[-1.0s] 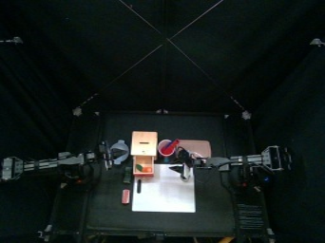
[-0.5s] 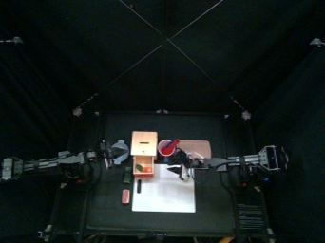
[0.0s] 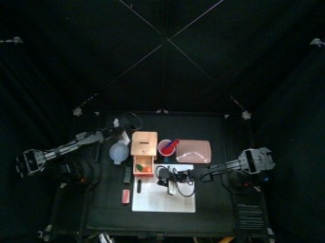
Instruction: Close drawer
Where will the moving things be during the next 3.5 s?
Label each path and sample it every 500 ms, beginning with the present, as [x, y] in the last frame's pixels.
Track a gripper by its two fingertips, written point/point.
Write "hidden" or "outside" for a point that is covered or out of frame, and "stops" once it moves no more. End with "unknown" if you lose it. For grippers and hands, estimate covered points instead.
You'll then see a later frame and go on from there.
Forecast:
wooden drawer with red front: [144, 166] [144, 166] [145, 161] [144, 154] [144, 151] stops
robot's left gripper: [139, 128]/[139, 128] [149, 123]/[149, 123] [149, 126]/[149, 126] stops
robot's right gripper: [157, 185]/[157, 185] [149, 192]/[149, 192] [139, 186]/[139, 186] [134, 168]/[134, 168] [131, 161]/[131, 161] [143, 174]/[143, 173] [141, 167]/[141, 167] [140, 160]/[140, 159]

